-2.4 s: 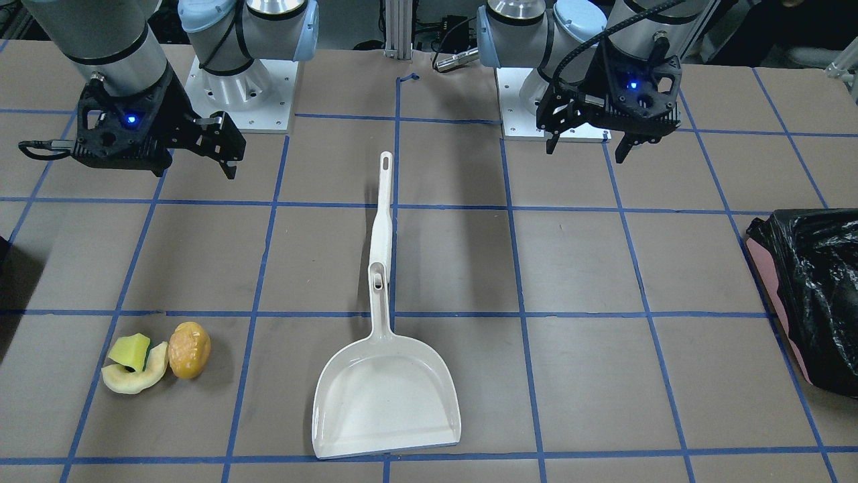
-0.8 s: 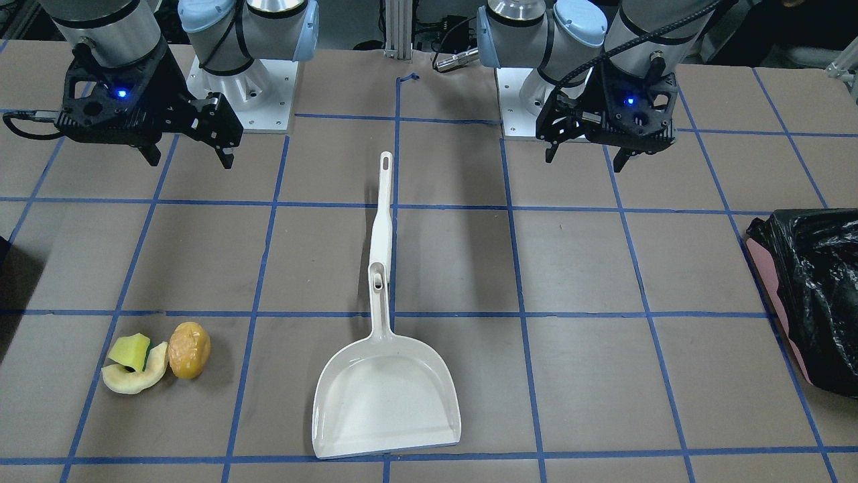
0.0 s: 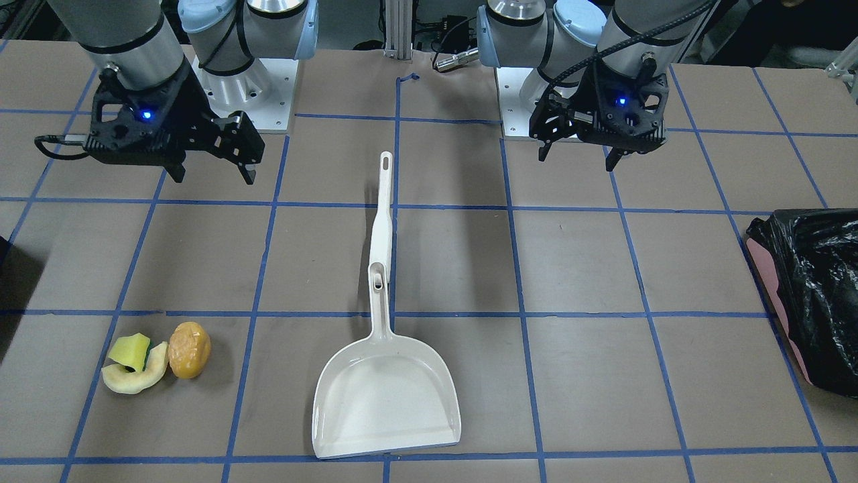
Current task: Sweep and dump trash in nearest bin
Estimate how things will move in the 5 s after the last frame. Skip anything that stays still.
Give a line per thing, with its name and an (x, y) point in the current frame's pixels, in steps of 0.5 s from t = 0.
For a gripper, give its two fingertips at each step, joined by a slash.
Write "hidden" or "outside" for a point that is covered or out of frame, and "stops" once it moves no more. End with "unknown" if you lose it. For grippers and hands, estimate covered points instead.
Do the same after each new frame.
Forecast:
white dustpan: (386, 386) (386, 386) (386, 386) (386, 386) (386, 386) (386, 386) (386, 386) (386, 386) (387, 387) (389, 389) (339, 393)
robot's left gripper: (604, 167)/(543, 158) (551, 163)/(494, 155) (484, 145)/(431, 135) (444, 159)/(398, 148) (426, 166)/(381, 156) (411, 173)/(368, 164) (408, 180)/(370, 172) (404, 182)/(373, 176) (394, 182)/(381, 180) (393, 182)/(380, 180) (401, 185)/(388, 184)
robot's right gripper: (252, 180)/(188, 178) (301, 223)/(238, 222) (359, 274)/(299, 277) (393, 294)/(338, 299) (416, 298)/(365, 309) (403, 303)/(356, 314) (396, 299)/(355, 306) (395, 297)/(357, 304) (393, 297)/(362, 302) (387, 299)/(370, 302) (361, 305)/(341, 308)

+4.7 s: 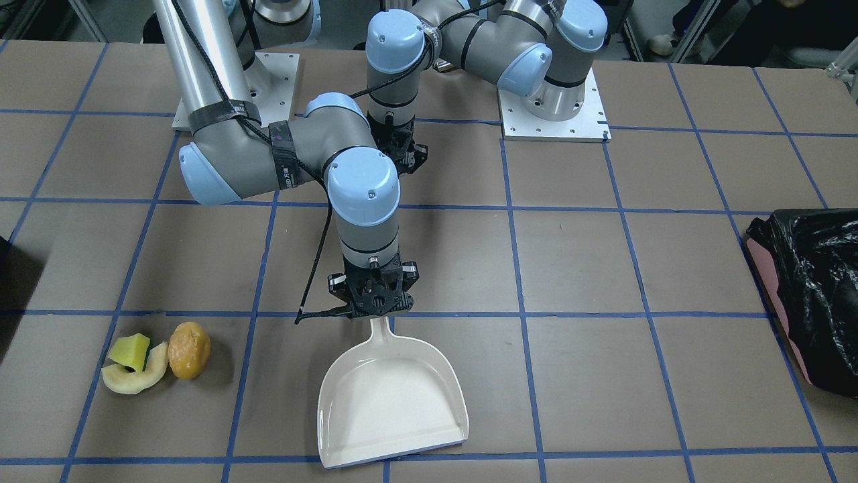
white dustpan: (390, 389) (306, 396) (221, 404) (138, 389) (78, 371) (51, 357) (30, 347) (34, 351) (38, 355) (43, 356) (48, 354)
white hand brush: hidden hidden (406, 267) (393, 298) (363, 332) (312, 355) (267, 372) (250, 360) (232, 349) (211, 342) (183, 341)
yellow-green sponge piece: (129, 352) (129, 352) (129, 352) hidden hidden hidden (129, 352) (129, 352) (129, 352) (119, 358) (98, 374)
pale curved melon slice: (137, 374) (137, 374) (137, 374) hidden hidden hidden (137, 374) (137, 374) (137, 374) (131, 379) (118, 389)
orange-brown potato: (189, 350) (189, 350) (189, 350) (189, 350) (189, 350) (189, 350) (189, 350) (188, 350) (188, 350) (177, 351) (153, 352)
robot's left gripper: (396, 183)/(383, 182) (404, 187)/(391, 186) (414, 204)/(400, 204) (399, 226)/(384, 227) (363, 263)/(347, 265) (310, 290)/(293, 292) (270, 301)/(254, 303) (246, 290)/(230, 291) (234, 279)/(218, 281) (222, 277)/(206, 279) (193, 279)/(176, 281)
robot's right gripper: (385, 301)/(367, 304) (326, 305)/(305, 309) (205, 306)/(182, 315) (72, 302)/(48, 318) outside outside outside outside outside outside outside

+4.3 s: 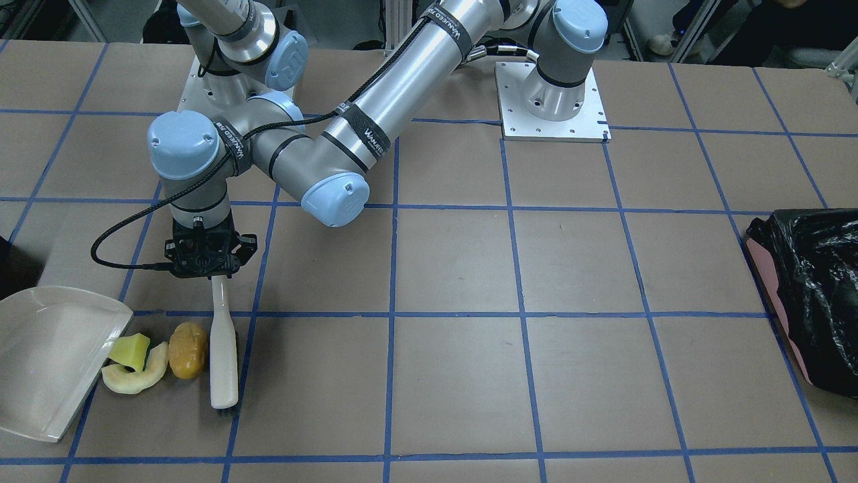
white dustpan: (40, 357) (46, 355) (51, 352) (56, 350) (56, 350) (59, 350) stops
white hand brush: (223, 342) (195, 341) (167, 340) (139, 339) (119, 325) (117, 320) (117, 315) (120, 325) (129, 358) (139, 391) (138, 402)
yellow-green sponge piece: (129, 352) (107, 367) (85, 382) (64, 398) (62, 402) (69, 401) (77, 398) stops
pale curved melon slice: (137, 374) (124, 384) (111, 395) (98, 405) (98, 407) (104, 406) (111, 404) (115, 402) (116, 400) (116, 398) (110, 394)
orange-brown potato: (188, 350) (163, 351) (139, 353) (115, 354) (97, 351) (97, 348) (101, 346) (104, 345) stops
robot's left gripper: (229, 277)/(213, 278) (208, 278)/(191, 280) (174, 280)/(157, 282) (147, 274)/(129, 275) (122, 257)/(104, 258) (111, 240)/(92, 241) (100, 221)/(81, 221) (148, 268)/(129, 268) (188, 320)/(170, 321) (184, 338)/(166, 337) (168, 332)/(150, 330)

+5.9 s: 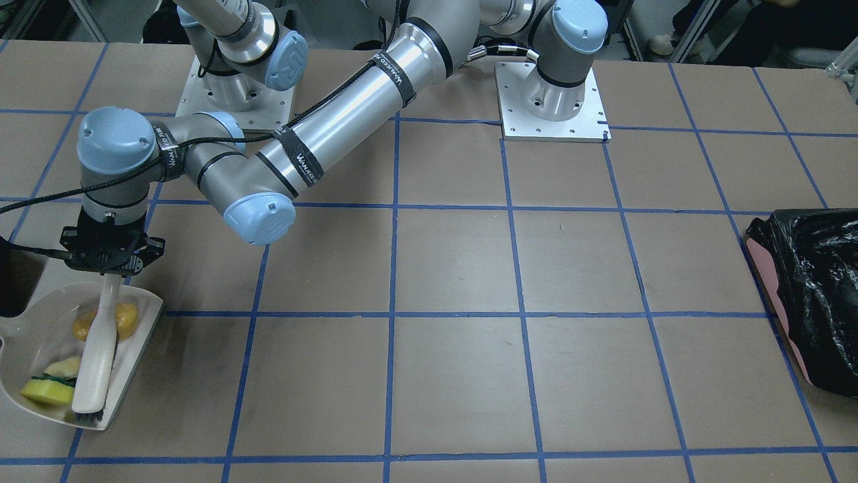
white dustpan: (67, 352) (56, 348) (44, 344) (23, 327) hidden hidden hidden hidden hidden hidden hidden
white hand brush: (99, 347) (123, 368) (154, 388) (278, 413) (337, 377) (364, 313) (392, 248) (393, 242) (391, 241) (388, 237) (381, 231)
yellow-green sponge piece: (48, 389) (37, 384) (27, 380) hidden hidden hidden hidden hidden hidden hidden hidden
pale curved melon slice: (74, 377) (68, 374) (60, 370) (14, 368) hidden hidden hidden hidden hidden hidden hidden
orange-brown potato: (106, 321) (99, 317) (90, 313) (45, 305) hidden hidden hidden hidden hidden hidden hidden
robot's left gripper: (123, 276)/(105, 275) (125, 282)/(106, 281) (168, 297)/(147, 297) (296, 325)/(277, 325) (373, 269)/(357, 269) (403, 208)/(389, 207) (411, 181)/(397, 179) (412, 183)/(398, 181) (409, 181)/(396, 179) (413, 179)/(389, 175) (420, 179)/(373, 170)

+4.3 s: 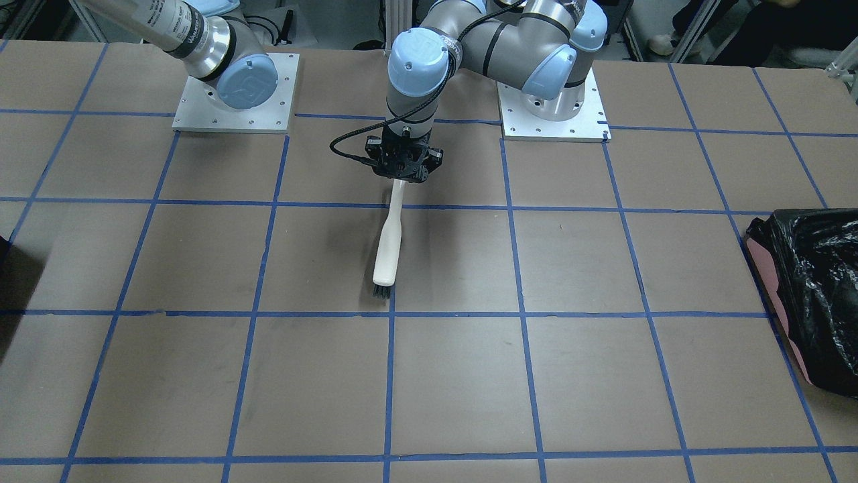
white dustpan: hidden hidden hidden hidden hidden hidden hidden hidden hidden (62, 429) (185, 427)
white hand brush: (390, 240) (384, 233) (378, 227) stops
robot's left gripper: (410, 179)/(392, 176) (422, 179)/(378, 170) (429, 182)/(377, 175) (532, 216)/(472, 219) (632, 221)/(571, 224) (652, 207)/(590, 212) (674, 204)/(610, 209) (650, 193)/(587, 194) stops
robot's right gripper: outside outside outside outside outside outside outside outside outside outside (187, 323)/(159, 329)

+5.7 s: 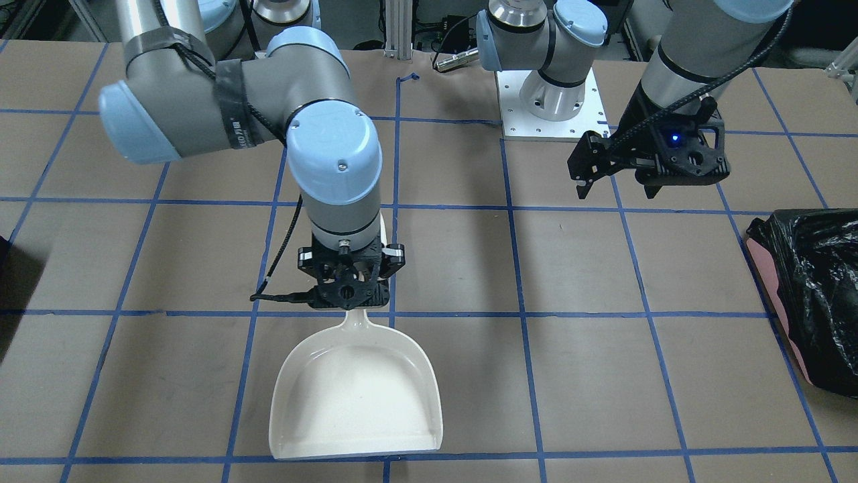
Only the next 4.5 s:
white dustpan: (355, 378) (367, 374) (379, 370) (385, 369) (386, 372) (387, 377) stops
robot's right gripper: (364, 283)/(343, 284) (390, 268)/(371, 269) (391, 273)/(373, 275) (390, 282)/(372, 284) (389, 285)/(370, 286) (389, 291)/(371, 293) (391, 294)/(372, 296) (390, 295)/(372, 296) (391, 294)/(370, 296) (403, 294)/(360, 297)

